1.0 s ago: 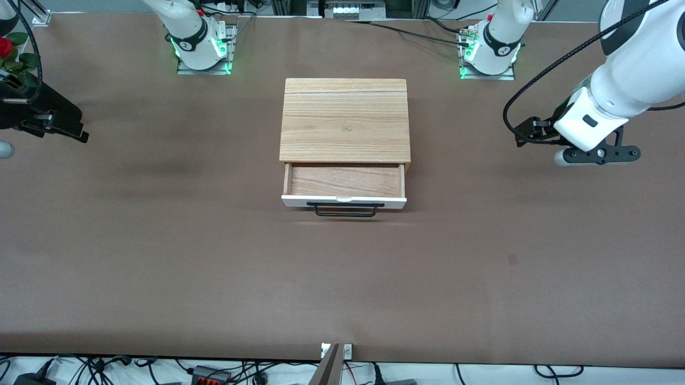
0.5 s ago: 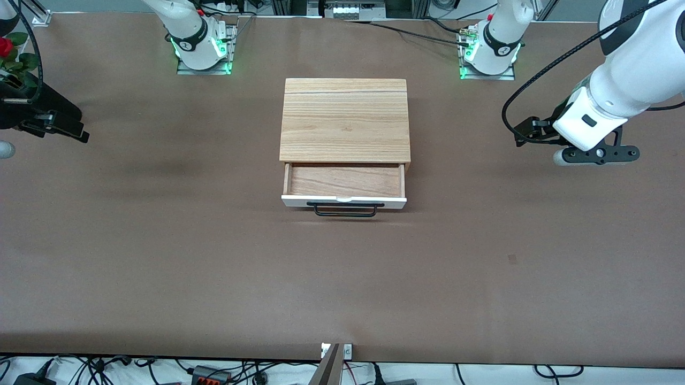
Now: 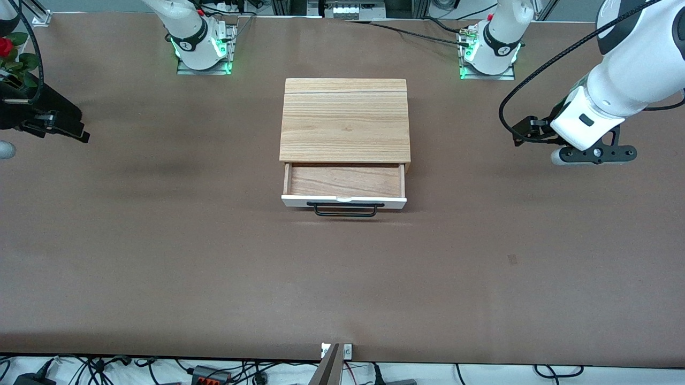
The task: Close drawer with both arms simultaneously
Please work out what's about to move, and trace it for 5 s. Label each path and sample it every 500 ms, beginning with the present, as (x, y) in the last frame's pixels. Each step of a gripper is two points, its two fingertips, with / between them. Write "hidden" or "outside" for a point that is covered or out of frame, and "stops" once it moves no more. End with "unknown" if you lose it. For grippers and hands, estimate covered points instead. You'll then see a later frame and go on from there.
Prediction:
white-front wooden drawer: (345, 169) (345, 169) (345, 169) (345, 169) (345, 169) (345, 169) (345, 169) (345, 169) (345, 165) (345, 155) (345, 144)
robot's left gripper: (517, 143)/(557, 142) (514, 143)/(555, 142) (505, 156)/(544, 156) (473, 170)/(510, 173) (453, 182)/(488, 186) (418, 210)/(450, 213) (403, 220)/(434, 222) (384, 206)/(415, 210) (385, 204)/(415, 208) (382, 195)/(412, 200) (377, 184)/(407, 189)
robot's right gripper: (47, 135)/(86, 139) (49, 132)/(89, 136) (64, 141)/(103, 144) (91, 163)/(130, 163) (171, 203)/(203, 200) (228, 225)/(258, 221) (266, 220)/(296, 212) (275, 216)/(304, 209) (282, 213)/(310, 206) (285, 204)/(313, 197) (286, 187)/(313, 180)

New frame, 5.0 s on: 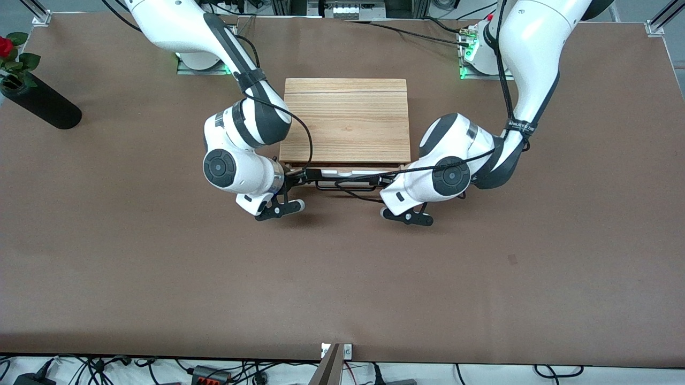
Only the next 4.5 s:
robot's left gripper: (377, 184)/(407, 189) (378, 173)/(408, 179) (378, 172)/(408, 178) (378, 172)/(408, 178) (384, 178)/(414, 184) (410, 195)/(442, 198) (465, 190)/(501, 188) (523, 174)/(562, 167) (531, 160)/(572, 158) (530, 158)/(572, 157)
robot's right gripper: (286, 188)/(313, 180) (286, 176)/(312, 169) (281, 178)/(308, 171) (238, 191)/(269, 183) (185, 184)/(221, 177) (117, 175)/(157, 167) (83, 160)/(125, 152) (75, 158)/(117, 150) (61, 147)/(102, 141) (55, 138)/(96, 133)

